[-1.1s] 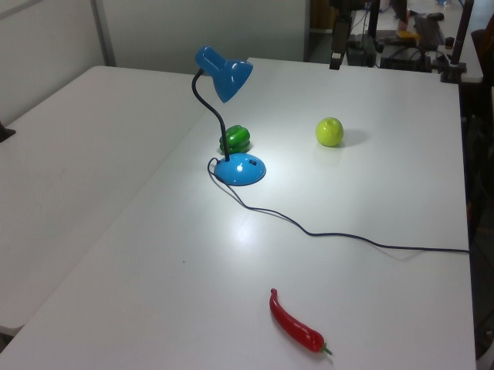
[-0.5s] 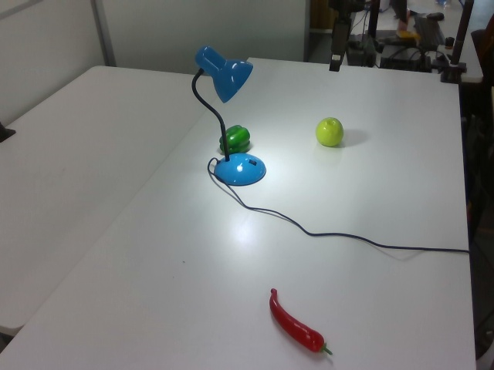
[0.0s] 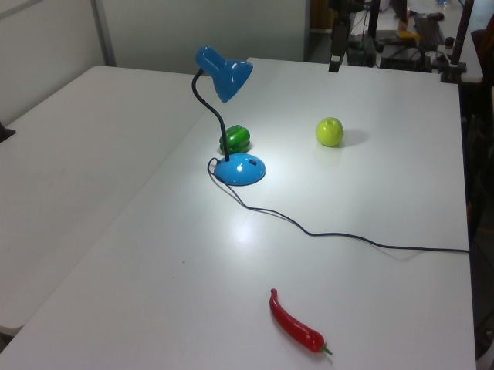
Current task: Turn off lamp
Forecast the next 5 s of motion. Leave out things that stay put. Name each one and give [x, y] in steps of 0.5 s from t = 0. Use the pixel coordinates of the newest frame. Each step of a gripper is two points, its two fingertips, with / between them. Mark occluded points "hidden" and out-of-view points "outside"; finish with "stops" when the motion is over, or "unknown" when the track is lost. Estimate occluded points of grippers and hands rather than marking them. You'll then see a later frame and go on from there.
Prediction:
gripper: [335, 59]/[332, 71] [327, 70]/[327, 72] [325, 81]/[325, 81] [319, 105]/[319, 105] [305, 123]/[305, 124] [283, 134]/[283, 134] [268, 143]/[268, 143] [260, 152]/[260, 152] [256, 158]/[256, 158] [256, 162]/[256, 162] [256, 162]/[256, 162]

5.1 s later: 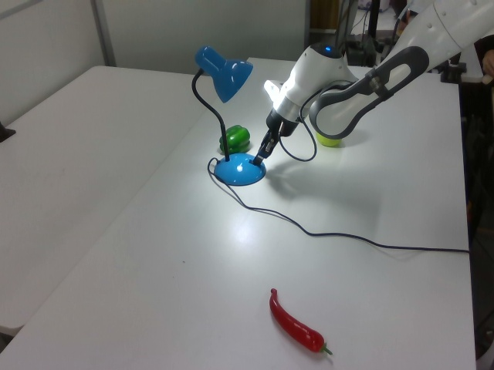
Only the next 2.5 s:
gripper: [256, 162]/[256, 162] [256, 162]/[256, 163] [257, 164]/[256, 164] [271, 167]/[271, 167] [302, 137]/[300, 145] [342, 90]/[338, 105]

